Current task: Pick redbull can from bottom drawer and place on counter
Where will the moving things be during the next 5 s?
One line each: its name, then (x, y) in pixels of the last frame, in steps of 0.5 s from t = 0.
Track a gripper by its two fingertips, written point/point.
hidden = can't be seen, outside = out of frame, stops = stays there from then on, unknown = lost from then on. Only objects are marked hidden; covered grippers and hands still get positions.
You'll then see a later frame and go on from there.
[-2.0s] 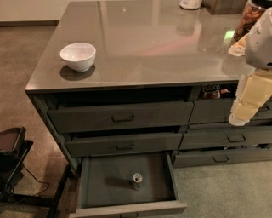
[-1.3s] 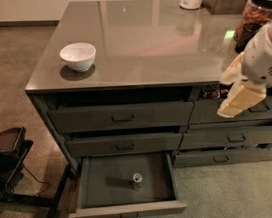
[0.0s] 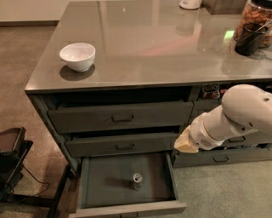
robot gripper with yellow fingers: (176, 143)/(175, 147) (172, 156)/(171, 160) (167, 165)/(166, 169) (162, 171)/(161, 174) (159, 175)/(158, 178) (156, 179)/(156, 181) (153, 179)/(153, 183) (153, 180)/(152, 184) (151, 178)/(150, 186) (149, 176)/(147, 188) (147, 173)/(144, 191)

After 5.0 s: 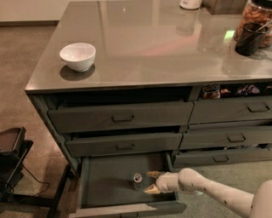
Red Bull can: (138, 182) (138, 182) (138, 182) (138, 182) (138, 182) (138, 182) (139, 182) (143, 180) (146, 176) (149, 171) (151, 166)
robot gripper with yellow fingers: (147, 173)/(144, 191) (146, 170)/(142, 192) (144, 169)/(139, 192) (140, 168)/(135, 191) (137, 172)/(134, 186) (137, 172)/(134, 186) (138, 172)/(135, 186) (142, 170)/(140, 183) (144, 166)/(142, 179) (145, 161)/(145, 175) (147, 156)/(147, 171)

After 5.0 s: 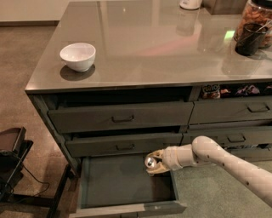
Red Bull can: (151, 166) (151, 161) (150, 154) (149, 149) (152, 138) (158, 116) (167, 95) (164, 92) (160, 80) (156, 62) (152, 45)
robot gripper with yellow fingers: (147, 156)/(147, 171) (146, 149)/(146, 166) (145, 141)/(145, 160) (143, 136)/(143, 155) (147, 122)/(146, 142) (154, 96)/(152, 117) (164, 73)/(161, 94) (161, 71)/(158, 91) (158, 59)/(154, 78) (155, 43)/(150, 60) (151, 27)/(146, 41)

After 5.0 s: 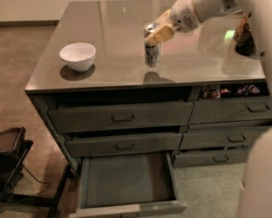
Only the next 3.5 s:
Red Bull can: (152, 45) (152, 40) (153, 41) (154, 46) (156, 51) stops
robot gripper with yellow fingers: (151, 27)/(146, 41) (152, 22)/(145, 36) (154, 24)/(147, 37) (155, 29)/(148, 41) (157, 34)/(150, 45) stops

